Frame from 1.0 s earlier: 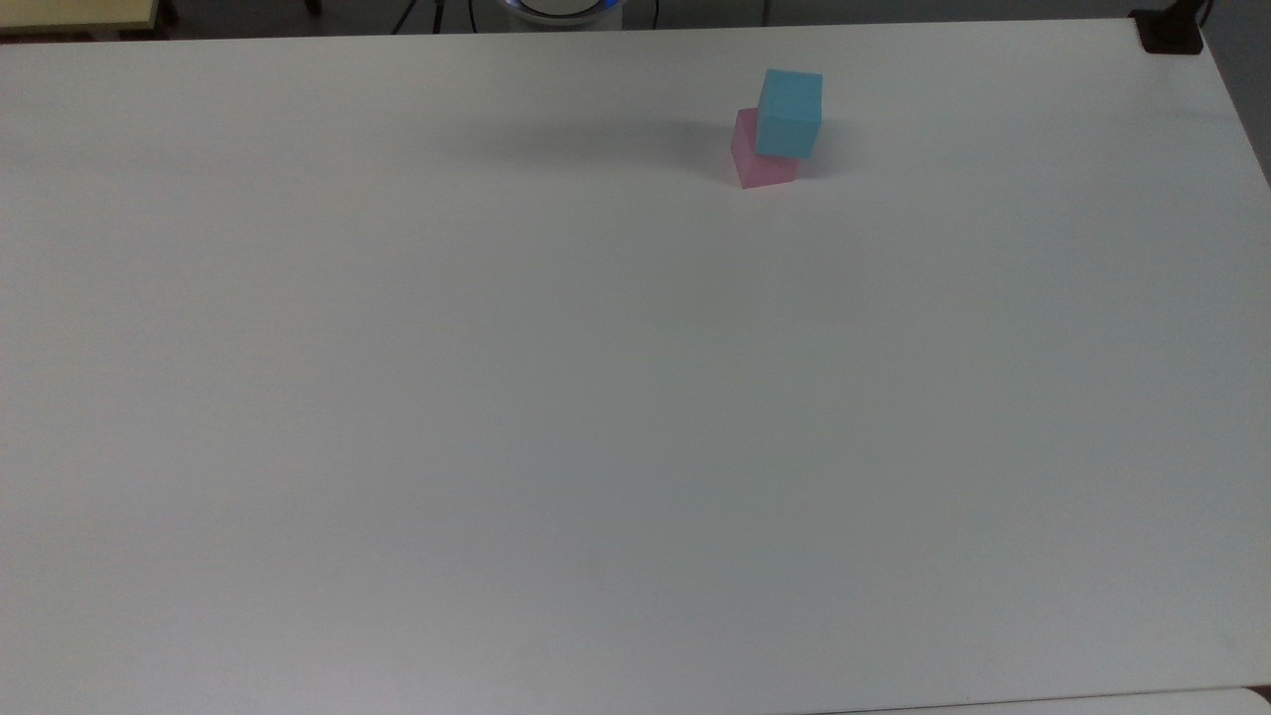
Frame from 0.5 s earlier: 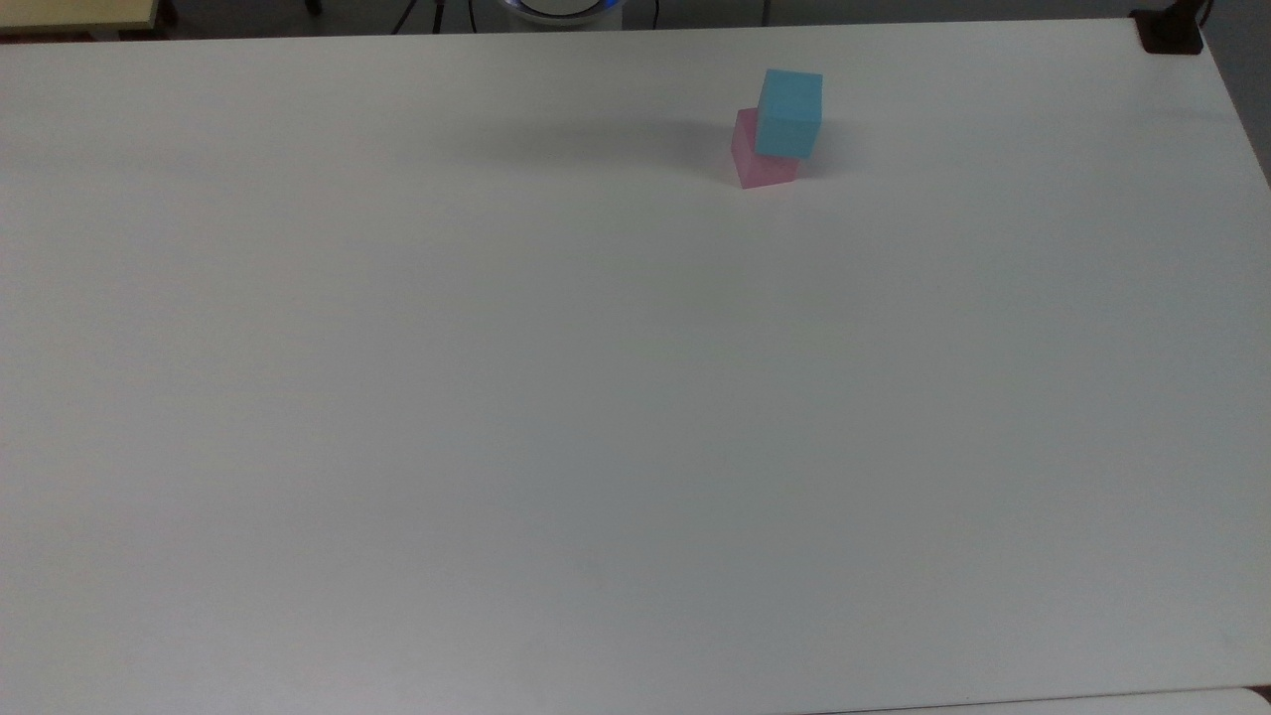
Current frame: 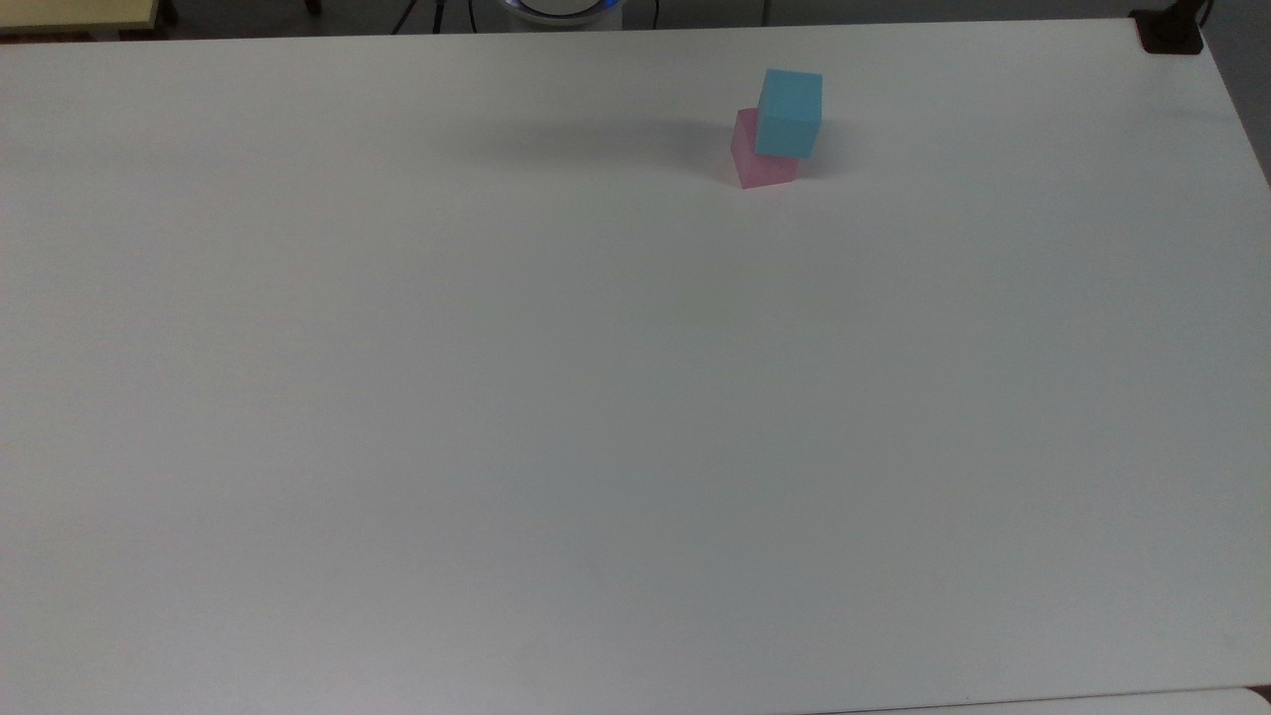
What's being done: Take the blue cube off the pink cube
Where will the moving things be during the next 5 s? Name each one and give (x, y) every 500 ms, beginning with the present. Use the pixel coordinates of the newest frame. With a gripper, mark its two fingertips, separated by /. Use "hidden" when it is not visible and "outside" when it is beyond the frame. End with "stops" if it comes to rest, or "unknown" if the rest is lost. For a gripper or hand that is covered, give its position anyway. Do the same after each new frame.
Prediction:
blue cube: (788, 113) (788, 113) (788, 113) (788, 113) (788, 113) (791, 115) (739, 122) (572, 146) (411, 178) (377, 234) (377, 230)
gripper: (331, 25)/(431, 30) (422, 14)/(524, 1) (635, 22)/(732, 14) (732, 91)/(819, 84) (768, 106)/(852, 106) (785, 107)/(842, 105) (763, 113)/(812, 110) (562, 157)/(609, 147) (416, 197)/(460, 188) (385, 248)/(439, 239) (342, 220)/(421, 213)

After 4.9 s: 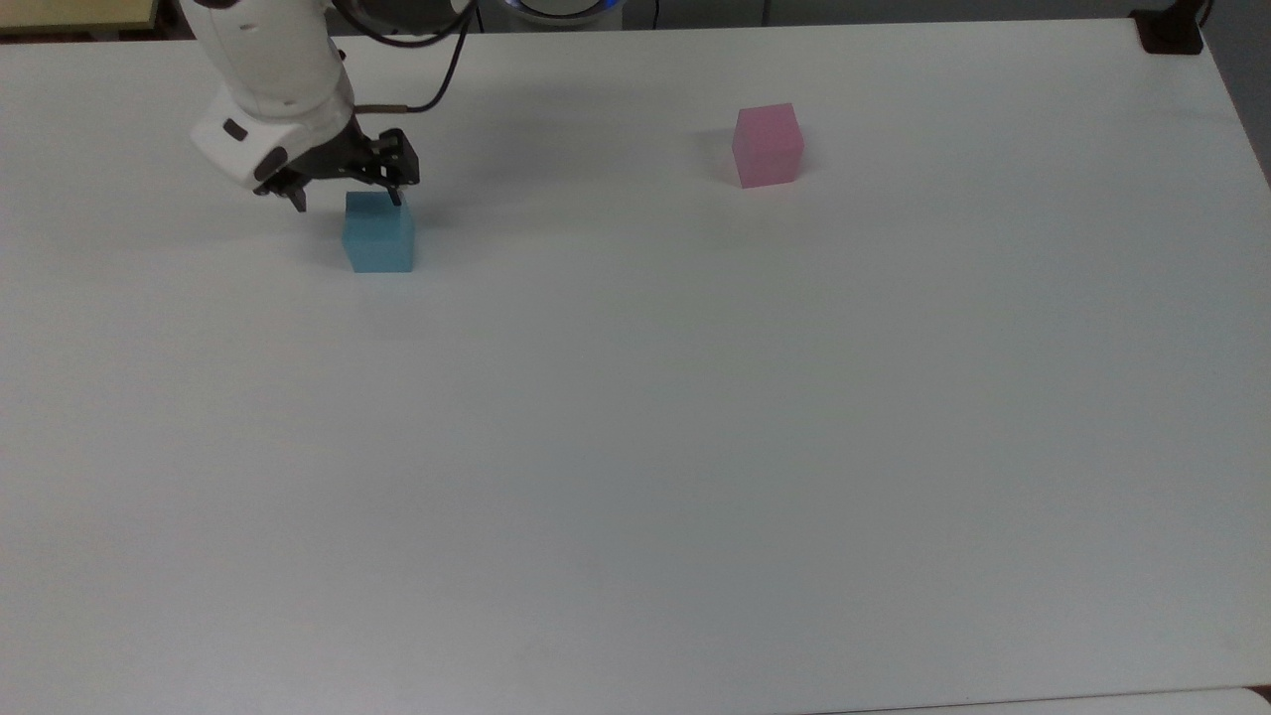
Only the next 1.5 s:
gripper: (352, 235)/(429, 225) (321, 110)/(407, 124) (342, 20)/(442, 27) (344, 42)/(446, 48)

